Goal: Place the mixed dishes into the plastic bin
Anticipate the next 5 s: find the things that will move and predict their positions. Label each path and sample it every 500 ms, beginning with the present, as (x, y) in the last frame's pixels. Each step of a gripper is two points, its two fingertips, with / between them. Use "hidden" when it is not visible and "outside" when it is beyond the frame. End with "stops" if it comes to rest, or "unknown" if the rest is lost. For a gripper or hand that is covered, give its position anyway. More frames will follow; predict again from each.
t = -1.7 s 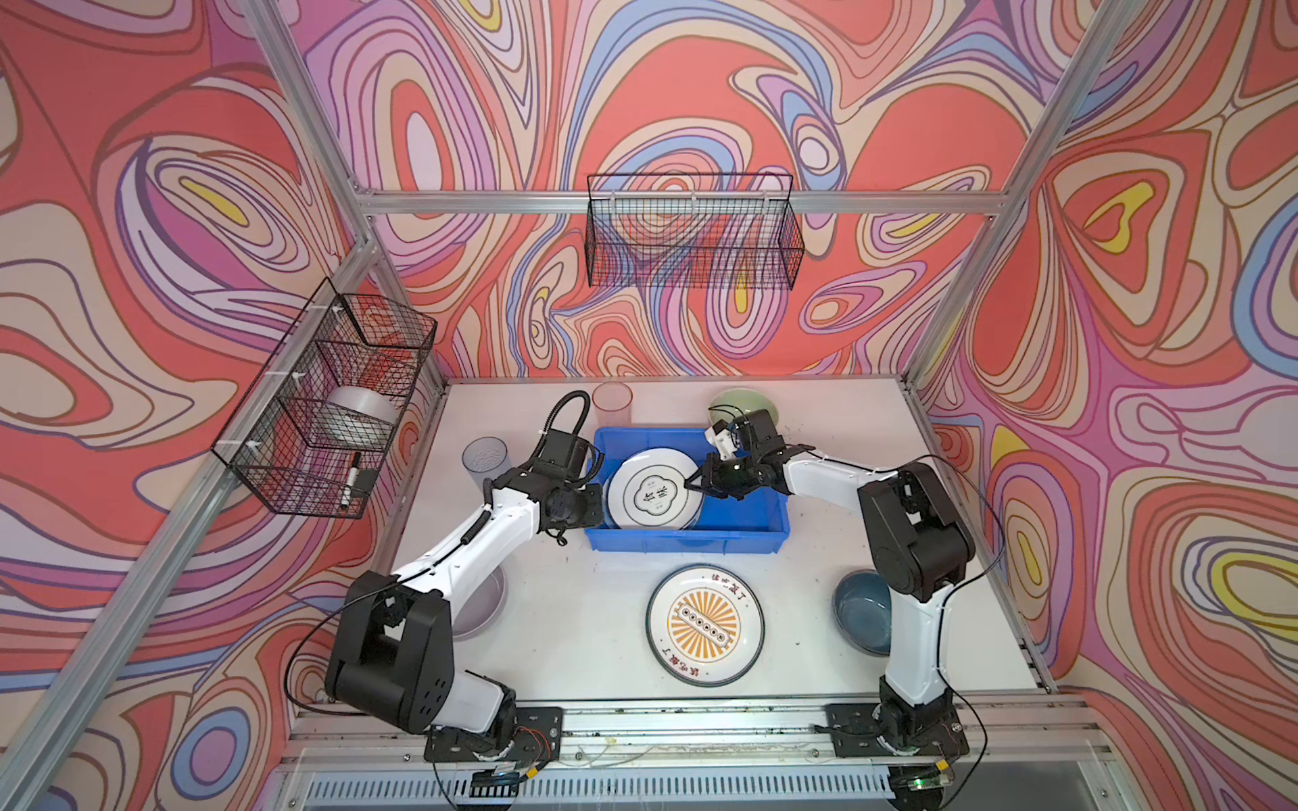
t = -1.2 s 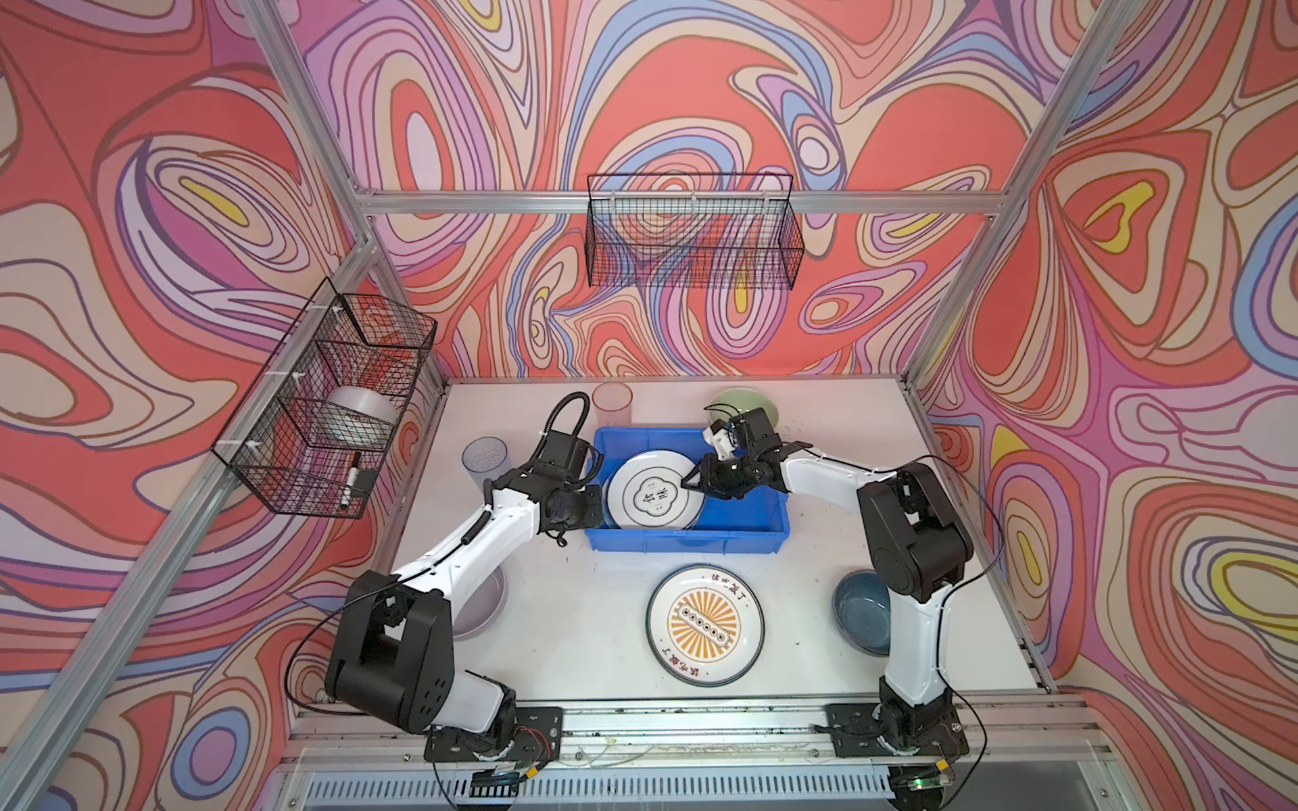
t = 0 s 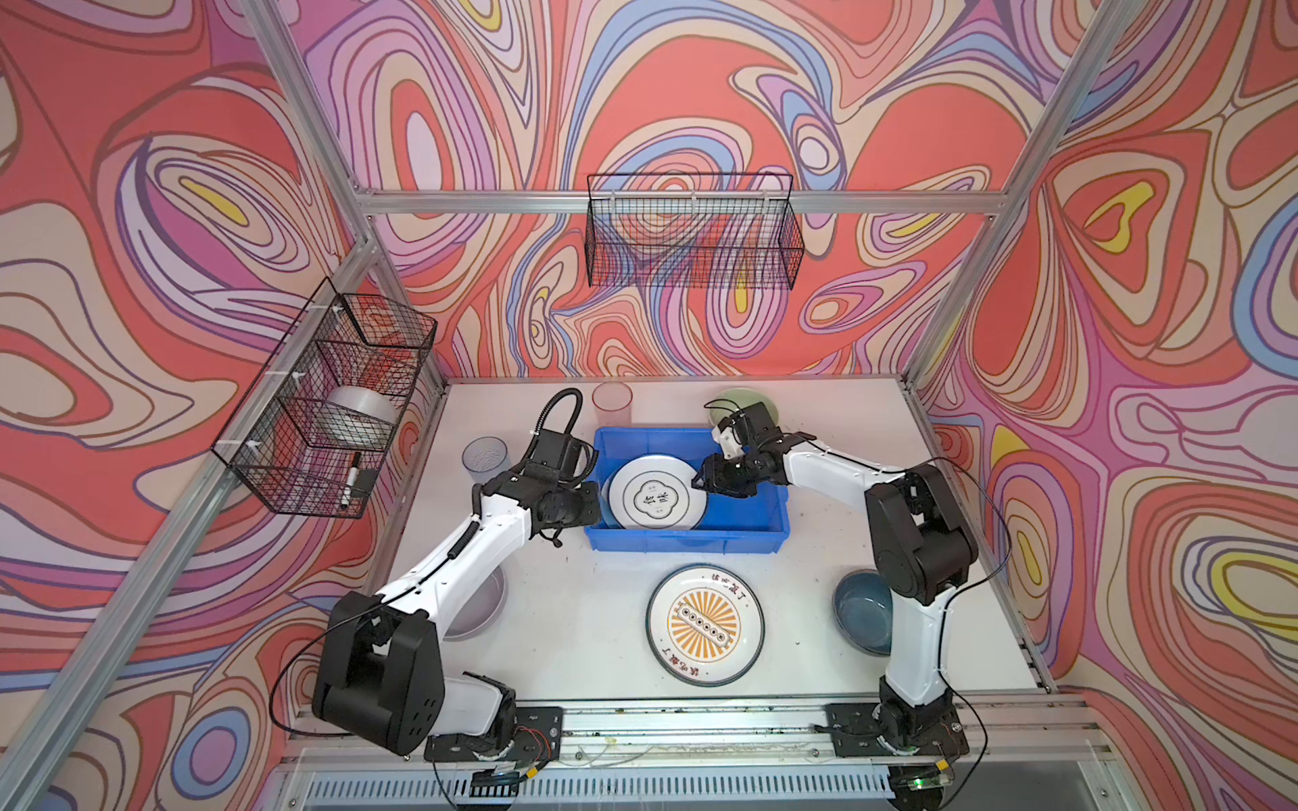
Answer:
robot's left gripper: (581, 510)/(598, 507) (573, 517)/(597, 515) (598, 544)/(620, 545) (621, 582)/(639, 585) (640, 608)/(656, 612) (637, 619)/(652, 622) (636, 623)/(650, 626) (635, 626)/(643, 627) (633, 624)/(640, 625) (634, 621)/(641, 621) (645, 611)/(652, 611)
robot's right gripper: (692, 485)/(711, 489) (708, 463)/(727, 466) (738, 499)/(756, 500) (753, 565)/(766, 566) (760, 603)/(772, 604) (754, 608)/(764, 610) (749, 605)/(758, 608) (739, 607)/(747, 609) (734, 604)/(743, 606) (732, 602)/(741, 604) (735, 615)/(742, 617)

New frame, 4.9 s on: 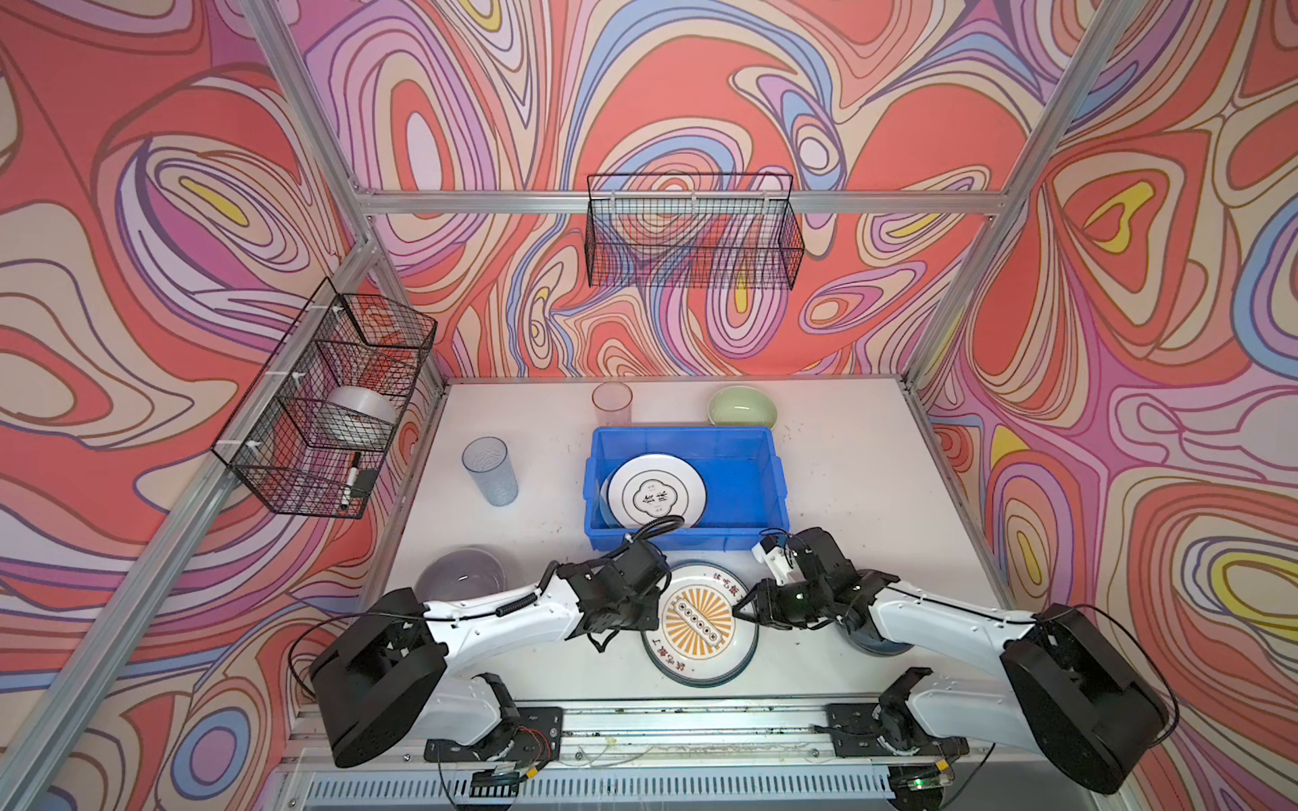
orange sunburst plate: (698, 620) (699, 617) (702, 602) (698, 541) (694, 481) (688, 471) (680, 476) (672, 483) (665, 489) (659, 489) (654, 491)
robot's left gripper: (644, 612)/(650, 612) (637, 615)/(651, 616) (611, 595)/(633, 597) (570, 558)/(597, 556) (569, 525)/(595, 522) (583, 520)/(604, 517) stops
robot's right gripper: (732, 613)/(741, 615) (735, 608)/(738, 608) (742, 590)/(744, 590) (739, 530)/(741, 530) (735, 473)/(737, 473) (725, 463)/(728, 464) (710, 473)/(712, 474) (699, 480)/(704, 481) (691, 486)/(703, 489) stops

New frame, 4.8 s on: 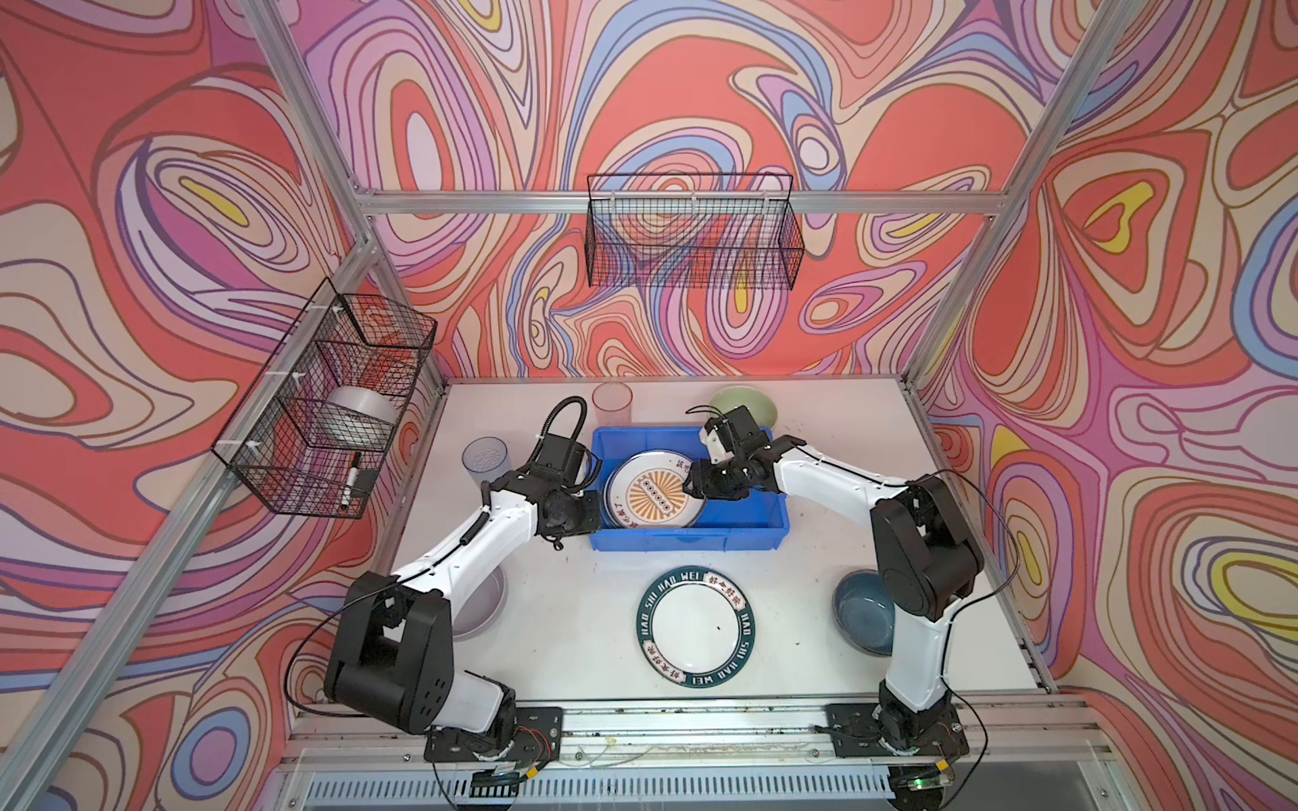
robot's left gripper: (587, 522)/(597, 520) (588, 522)/(597, 520) (586, 519)/(596, 518) (578, 514)/(597, 512) (573, 532)/(601, 530) (599, 592)/(619, 593) (626, 615)/(640, 617) (625, 627)/(636, 628) (628, 625)/(639, 625) (636, 629)/(644, 630) (640, 625)/(646, 625)
robot's right gripper: (684, 489)/(704, 490) (682, 490)/(703, 490) (680, 491)/(703, 491) (695, 470)/(719, 469) (724, 507)/(749, 506) (750, 574)/(771, 575) (747, 601)/(764, 603) (738, 613)/(753, 615) (735, 617)/(749, 619) stops

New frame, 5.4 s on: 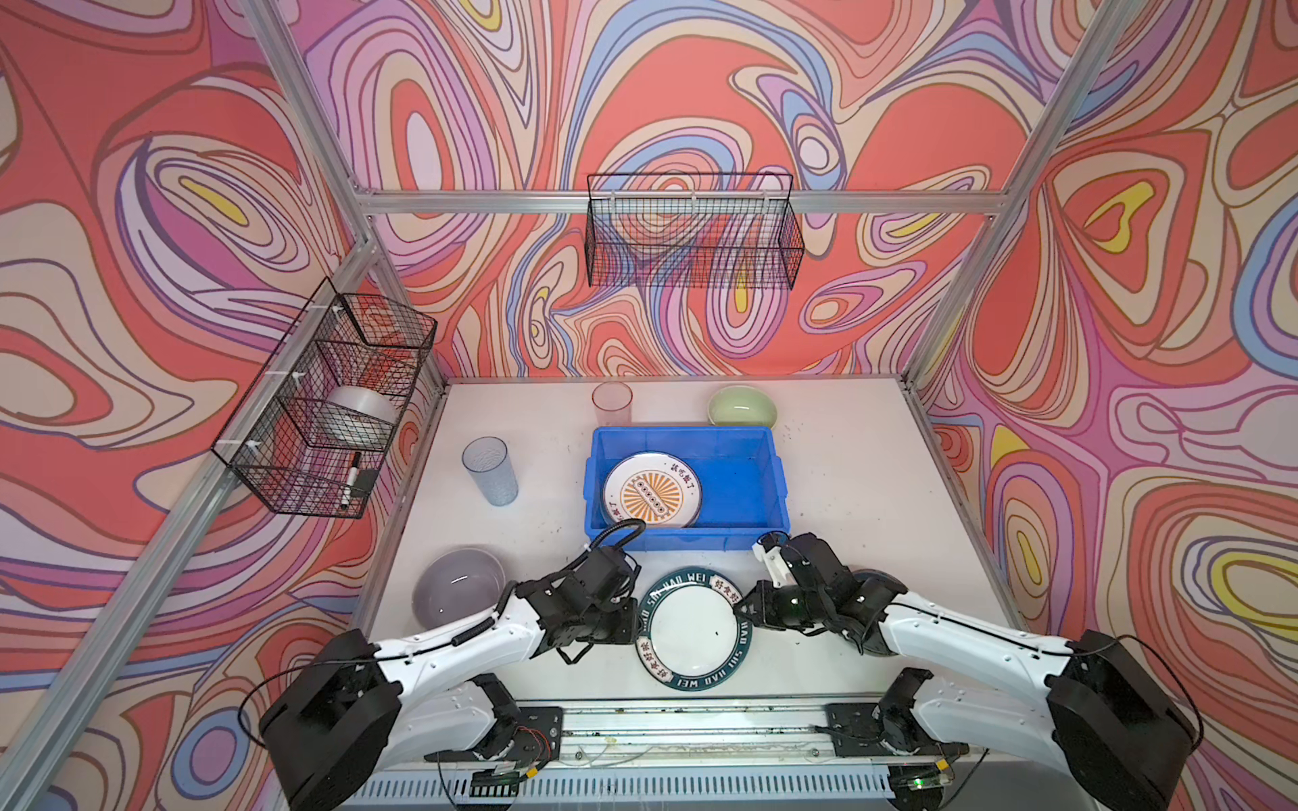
white plate with dark green lettered rim: (694, 629) (688, 601) (686, 563) (690, 500) (673, 478) (666, 484) (657, 488) (651, 491) stops
robot's left gripper: (629, 626)/(643, 626) (592, 595)/(618, 593) (580, 562)/(607, 559) (578, 536)/(600, 534) (582, 527)/(597, 525) (585, 525)/(598, 524) (586, 525)/(595, 524) (586, 525)/(595, 524) (585, 525)/(594, 523) (584, 521)/(594, 519) (571, 520)/(590, 517)
robot's right gripper: (735, 611)/(737, 611) (732, 592)/(734, 592) (731, 541)/(733, 541) (733, 472)/(735, 472) (712, 464)/(714, 464) (702, 472)/(704, 473) (696, 478)/(699, 479) (684, 488)/(697, 489) (684, 489)/(702, 490) (685, 490)/(703, 490) (708, 478)/(729, 477)

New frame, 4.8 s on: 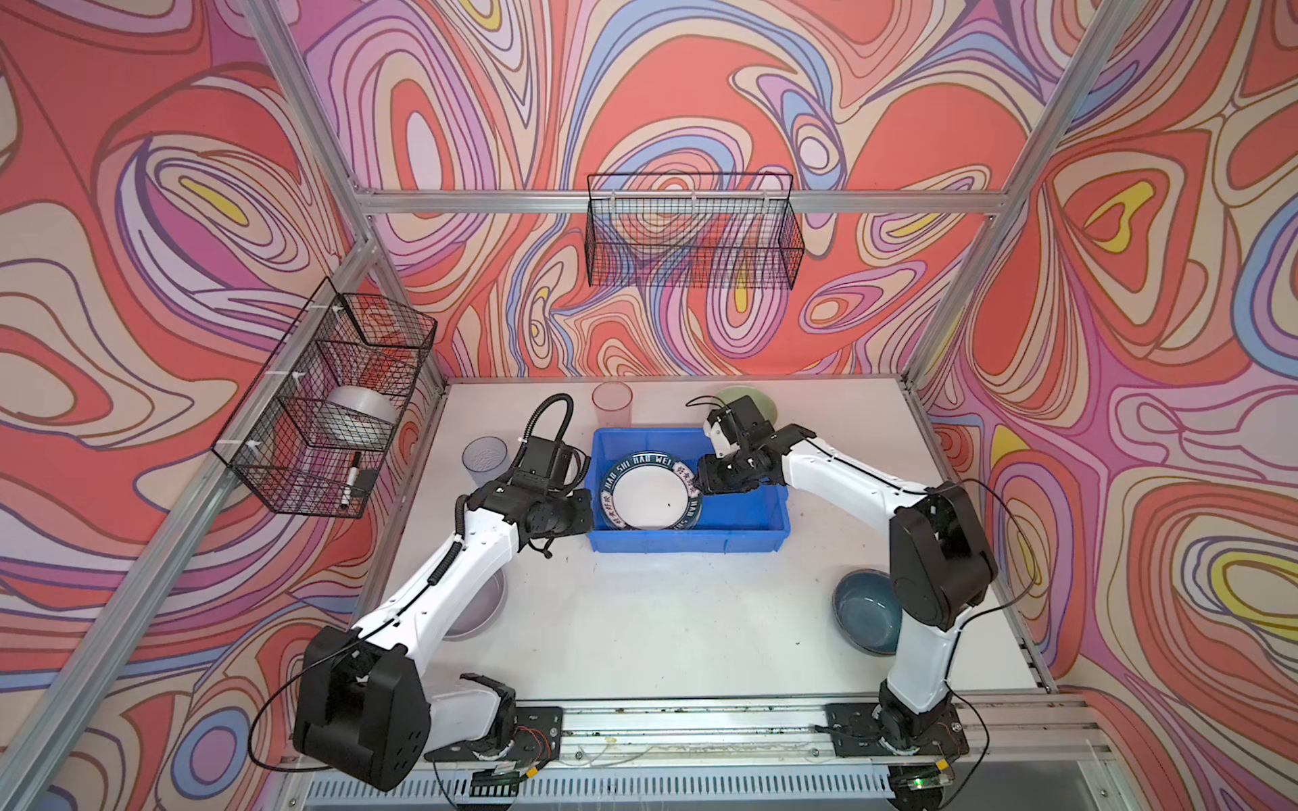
lavender bowl: (460, 592) (460, 592) (460, 592) (460, 592) (460, 592) (474, 592) (493, 592) (514, 588) (525, 586) stops
robot's left gripper: (576, 518)/(592, 515) (562, 531)/(584, 527) (545, 549)/(571, 543) (517, 571)/(544, 561) (493, 593)/(516, 581) (510, 584)/(514, 581) (533, 576)/(536, 574) (568, 576)/(577, 572) (518, 551)/(543, 538) (476, 579)/(508, 560) (483, 600)/(509, 586)
robot's right gripper: (694, 484)/(715, 483) (743, 488)/(768, 488) (778, 512)/(803, 515) (779, 508)/(803, 512) (775, 508)/(800, 512) (774, 513)/(798, 517) (773, 512)/(797, 516) (772, 512)/(795, 516) (770, 511)/(793, 515) (765, 511)/(787, 514) (759, 505)/(781, 508)

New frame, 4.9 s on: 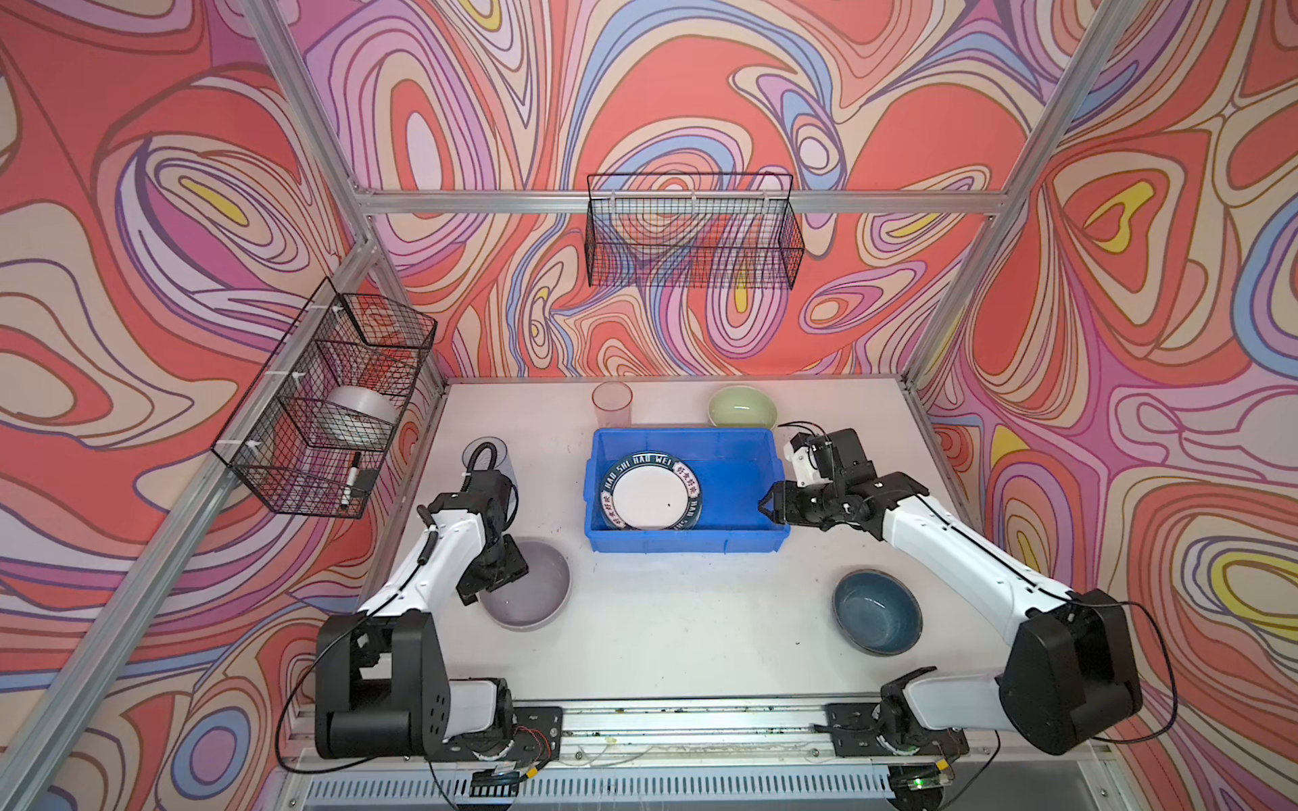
lavender bowl: (525, 584) (542, 576) (547, 564) (538, 562) (527, 536) (560, 499) (605, 466) (634, 472) (650, 478) stops
robot's left gripper: (477, 598)/(510, 580) (502, 597)/(514, 590) (512, 589)/(515, 587) (496, 585)/(500, 583) (484, 557)/(487, 555) (505, 524)/(509, 522) (563, 476)/(566, 475) (607, 472)/(610, 471) (613, 479)/(616, 479) stops
robot's right gripper: (760, 506)/(782, 509) (758, 504)/(779, 507) (762, 506)/(784, 508) (765, 506)/(789, 508) (769, 505)/(793, 507) (773, 500)/(797, 502) (778, 499)/(803, 501) stops

